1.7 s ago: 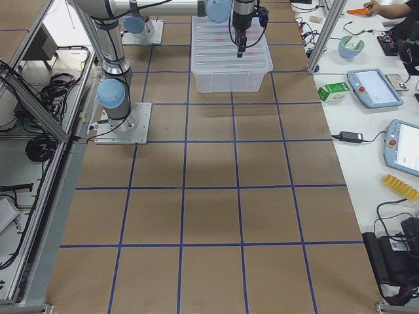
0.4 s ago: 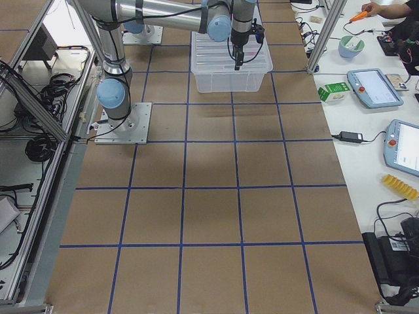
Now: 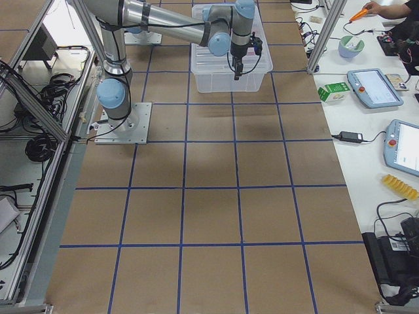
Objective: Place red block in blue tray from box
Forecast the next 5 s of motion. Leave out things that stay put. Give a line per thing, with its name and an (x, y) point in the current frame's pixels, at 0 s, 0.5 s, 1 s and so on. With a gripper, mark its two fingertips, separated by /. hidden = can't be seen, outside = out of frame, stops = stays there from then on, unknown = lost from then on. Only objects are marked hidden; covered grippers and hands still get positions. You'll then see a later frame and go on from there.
clear plastic box lid: (230, 37) (230, 40) (231, 43) (232, 51) (232, 57) (231, 59) stops
robot's left gripper: outside outside outside outside outside outside outside outside outside/(227, 1) (225, 11)/(223, 17) (224, 17)/(222, 24)
robot's right gripper: (234, 66)/(236, 79) (233, 71)/(235, 83) (235, 78)/(238, 89) (236, 88)/(238, 99) (235, 96)/(238, 108) (235, 98)/(238, 110) (234, 100)/(238, 112) (235, 95)/(238, 107) (233, 70)/(236, 82) (230, 48)/(230, 61) (230, 45)/(230, 58)

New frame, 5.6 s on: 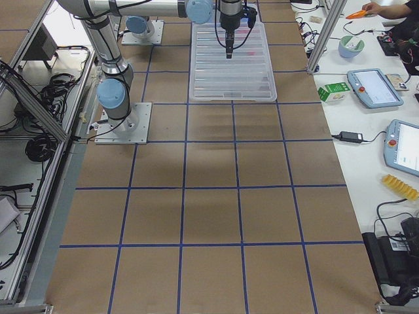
clear plastic box lid: (231, 61) (231, 61) (231, 61) (231, 61) (231, 61) (231, 61) (231, 61) (231, 61) (231, 57) (231, 51) (231, 45)
robot's left gripper: (221, 25)/(220, 32) (220, 29)/(220, 36) (218, 33)/(218, 40) (217, 38)/(217, 41) (222, 32)/(222, 35) (226, 14)/(226, 16) outside/(228, 0) outside/(230, 3) (227, 10)/(227, 13) outside/(230, 6) outside
robot's right gripper: (230, 45)/(229, 58) (230, 46)/(229, 59) (230, 47)/(229, 60) (230, 47)/(229, 61) (230, 49)/(229, 62) (234, 68)/(233, 82) (226, 96)/(226, 113) (222, 107)/(222, 123) (225, 100)/(225, 115) (226, 91)/(227, 105) (227, 82)/(227, 95)

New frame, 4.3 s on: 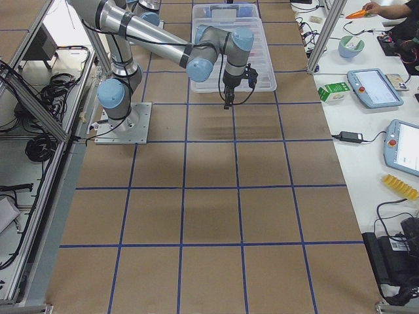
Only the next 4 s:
clear plastic box lid: (231, 53) (231, 47) (231, 41) (230, 38) stops
robot's left gripper: (227, 6)/(228, 11) outside outside outside stops
robot's right gripper: (226, 94)/(226, 108) (226, 85)/(226, 99) (226, 78)/(226, 91) (227, 73)/(227, 86) (231, 59)/(231, 72) (224, 38)/(223, 51) stops

